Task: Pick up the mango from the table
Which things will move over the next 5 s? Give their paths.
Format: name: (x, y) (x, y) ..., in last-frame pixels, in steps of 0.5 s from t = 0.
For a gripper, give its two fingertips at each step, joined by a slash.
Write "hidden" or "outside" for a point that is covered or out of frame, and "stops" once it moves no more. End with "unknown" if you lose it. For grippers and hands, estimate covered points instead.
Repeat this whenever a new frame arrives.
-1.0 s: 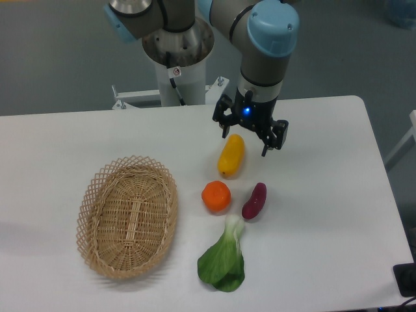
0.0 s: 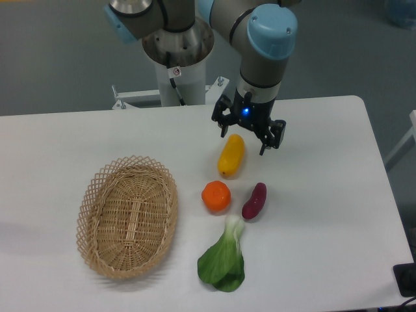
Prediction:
yellow mango: (231, 155) (231, 155) (231, 155) (231, 155) (231, 155) (231, 155) (231, 156) (232, 157) (237, 162) (237, 167) (233, 167)
gripper: (260, 152)/(225, 136) (248, 146)/(216, 128) (232, 150)/(205, 132) (241, 157)/(212, 141) (246, 160)/(218, 145) (242, 162)/(214, 147) (239, 163)/(220, 153) (239, 163)/(224, 155) (249, 166)/(233, 159) (248, 173)/(228, 167) (243, 168)/(220, 163)

